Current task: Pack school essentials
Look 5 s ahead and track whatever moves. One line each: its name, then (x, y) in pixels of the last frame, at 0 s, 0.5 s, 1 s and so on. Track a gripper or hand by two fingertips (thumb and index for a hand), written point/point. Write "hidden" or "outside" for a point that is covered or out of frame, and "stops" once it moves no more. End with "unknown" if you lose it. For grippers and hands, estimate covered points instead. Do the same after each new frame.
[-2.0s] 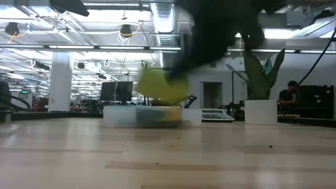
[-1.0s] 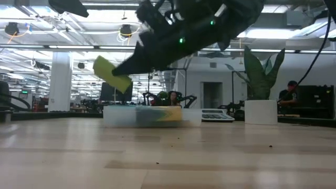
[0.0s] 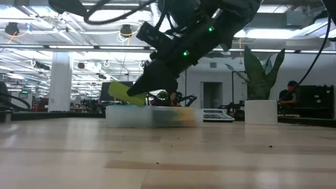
yellow-green rectangular block: (128, 94) (130, 103) (133, 111) (134, 117) stops
translucent pencil box with teal lid: (154, 116) (156, 116) (158, 116) (159, 117) stops
yellow and green crayon box: (173, 116) (175, 116) (178, 116) stops
human hand: outside outside outside outside outside outside (269, 87)/(257, 81) (257, 61)/(245, 55) (240, 44)/(226, 38) (257, 79)/(239, 70) (293, 82)/(273, 75)
robot's right gripper: (130, 95)/(130, 95) (140, 107)/(140, 105) (138, 89)/(139, 85) (176, 57)/(180, 58) (164, 83)/(164, 83) (165, 96)/(164, 95) (169, 105)/(169, 105) (173, 103)/(171, 103) (167, 98)/(164, 98) (171, 110)/(168, 110) (173, 111)/(173, 111)

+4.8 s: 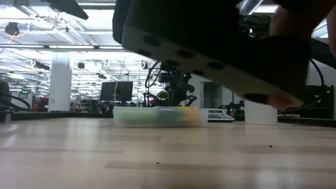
yellow-green rectangular block: (136, 117) (138, 116) (139, 116) (139, 116) (139, 116) (138, 116) (135, 116) (132, 117) (128, 117) (123, 117) (98, 118)
translucent pencil box with teal lid: (161, 117) (163, 116) (163, 116) (163, 116) (163, 116) (161, 116) (160, 116) (157, 116) (153, 115) (150, 114) (128, 116)
yellow and green crayon box: (179, 116) (180, 116) (181, 116) (181, 116) (180, 116) (178, 115) (176, 115) (173, 116) (169, 116) (165, 116) (147, 118)
human hand: (280, 105)/(260, 94) (313, 48)/(292, 45) outside outside outside (311, 84)/(280, 91) outside outside outside outside outside
robot's left gripper: (88, 18)/(86, 16) (89, 16)/(87, 14) (108, 46)/(109, 43) (140, 80)/(140, 80) (149, 107)/(149, 107) (145, 114)/(145, 114) (144, 115)/(144, 115) (143, 116)/(143, 116) (143, 116)/(143, 116) (143, 116)/(143, 116) (146, 111)/(146, 111)
robot's right gripper: (172, 110)/(170, 110) (176, 111)/(176, 111) (176, 98)/(176, 98) (168, 88)/(168, 88) (170, 98)/(170, 98) (170, 112)/(170, 112) (170, 104)/(169, 104) (165, 99)/(165, 99) (170, 109)/(170, 109) (174, 103)/(174, 103) (170, 85)/(170, 85)

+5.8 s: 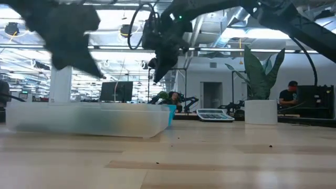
yellow-green rectangular block: (58, 120) (58, 120) (63, 119) (72, 119) (78, 119) (83, 119) (89, 120) (96, 121) (96, 120) (98, 119) (101, 119)
translucent pencil box with teal lid: (92, 119) (92, 119) (97, 119) (107, 119) (114, 119) (118, 118) (124, 119) (130, 120) (131, 119) (132, 119) (136, 119)
yellow and green crayon box: (118, 120) (118, 120) (119, 120) (123, 120) (127, 120) (129, 119) (135, 120) (143, 122) (143, 121) (146, 120) (150, 121)
robot's left gripper: (102, 75)/(102, 75) (79, 120)/(79, 120) (80, 121)/(80, 121) (89, 122)/(89, 122) (94, 121)/(94, 121) (98, 119)/(98, 119) (104, 118)/(104, 118) (109, 122)/(109, 122) (109, 122)/(109, 122) (114, 120)/(114, 120) (119, 118)/(119, 118)
robot's right gripper: (159, 80)/(159, 80) (155, 85)/(155, 85) (156, 94)/(156, 94) (162, 102)/(162, 102) (165, 96)/(165, 96) (175, 99)/(175, 99) (175, 104)/(175, 104) (174, 106)/(174, 106) (166, 87)/(166, 87) (195, 77)/(195, 77) (201, 112)/(201, 112)

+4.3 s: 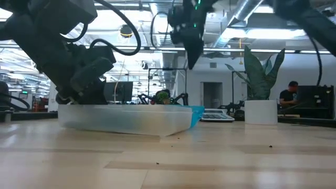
yellow-green rectangular block: (96, 119) (100, 119) (103, 119) (93, 120) (84, 121) (77, 121) (76, 122) (76, 122) (75, 122) (85, 122) (112, 121)
translucent pencil box with teal lid: (131, 119) (135, 119) (138, 119) (132, 110) (127, 100) (123, 94) (116, 100) (107, 111) (106, 111) (117, 112) (149, 112)
yellow and green crayon box: (143, 120) (149, 121) (152, 121) (138, 124) (124, 127) (115, 130) (116, 131) (116, 131) (114, 131) (127, 129) (164, 124)
robot's left gripper: (111, 122)/(111, 122) (117, 120)/(117, 120) (120, 119)/(120, 119) (122, 117)/(122, 117) (123, 115)/(123, 115) (119, 102)/(119, 102) (61, 83)/(61, 83) outside (47, 56)/(47, 56) (50, 90)/(50, 90) (83, 100)/(83, 100)
robot's right gripper: (191, 69)/(191, 69) (208, 101)/(208, 101) (189, 121)/(189, 121) (168, 89)/(168, 89) (150, 68)/(150, 68) (145, 62)/(145, 62) (140, 53)/(140, 53) (132, 73)/(132, 73) (111, 47)/(111, 47) (120, 93)/(120, 93) (151, 74)/(151, 74)

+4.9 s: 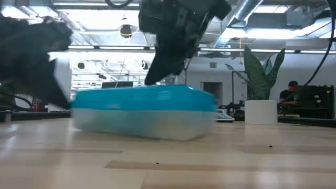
yellow-green rectangular block: (108, 121) (131, 121) (144, 121) stops
translucent pencil box with teal lid: (145, 112) (165, 113) (176, 113) stops
yellow and green crayon box: (159, 124) (185, 124) (200, 124) stops
robot's left gripper: (71, 106)/(71, 106) (104, 84)/(104, 84) (119, 12)/(119, 12) outside (71, 12)/(71, 12) (78, 34)/(78, 34) stops
robot's right gripper: (149, 83)/(149, 83) (159, 50)/(159, 50) (196, 8)/(196, 8) outside (261, 45)/(261, 45) (258, 54)/(258, 54) stops

